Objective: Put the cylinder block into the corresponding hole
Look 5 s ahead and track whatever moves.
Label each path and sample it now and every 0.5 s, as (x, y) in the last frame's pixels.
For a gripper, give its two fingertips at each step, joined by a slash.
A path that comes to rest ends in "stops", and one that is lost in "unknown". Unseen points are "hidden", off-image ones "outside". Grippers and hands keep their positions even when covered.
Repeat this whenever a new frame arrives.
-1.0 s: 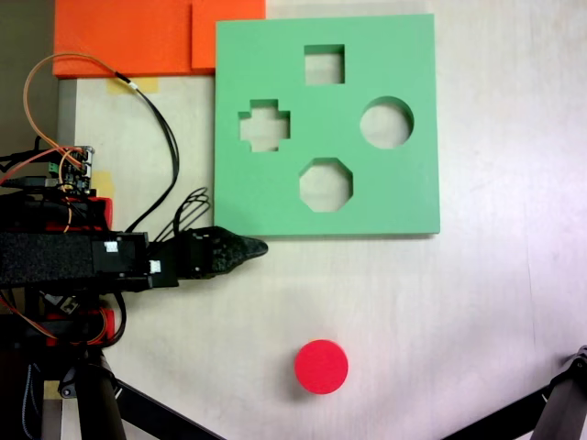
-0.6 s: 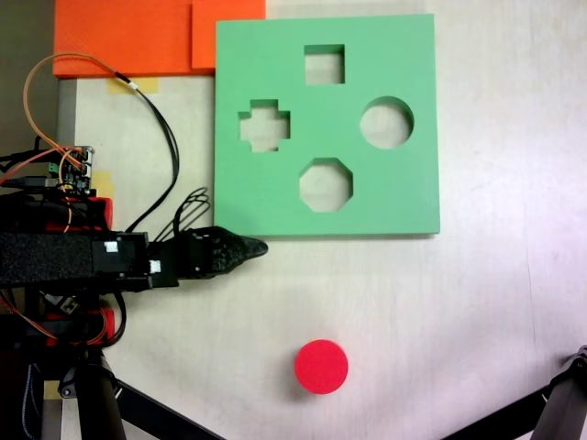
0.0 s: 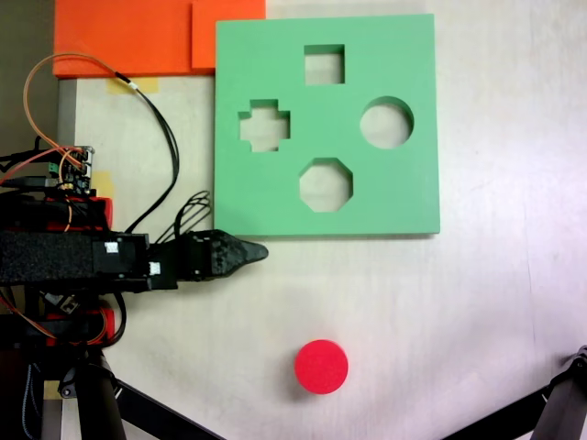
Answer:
red cylinder block: (321, 367) (321, 367) (321, 367) (321, 367) (322, 368) (324, 370) (328, 372) (325, 364) (313, 331) (350, 207) (369, 121)
gripper: (260, 255)/(220, 260) (271, 321)/(265, 287) (255, 348)/(263, 299) (281, 378)/(280, 310) (314, 407)/(323, 339) (334, 420)/(346, 354) (350, 408)/(358, 360) (341, 400)/(347, 357) (323, 361)/(339, 319) (379, 215)/(367, 184) (404, 117)/(377, 99)

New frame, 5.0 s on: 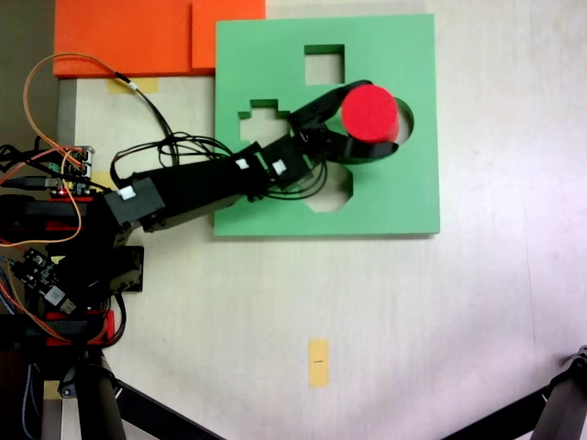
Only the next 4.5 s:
red cylinder block: (371, 115) (380, 113) (389, 111) (389, 116) stops
gripper: (406, 115)/(378, 97) (425, 107)/(394, 93) (428, 107)/(395, 95) (424, 121)/(379, 104) (352, 160)/(316, 137) (307, 214)/(289, 219) (260, 255)/(228, 257) (260, 268)/(227, 267) (263, 275)/(225, 271) (263, 275)/(225, 271)

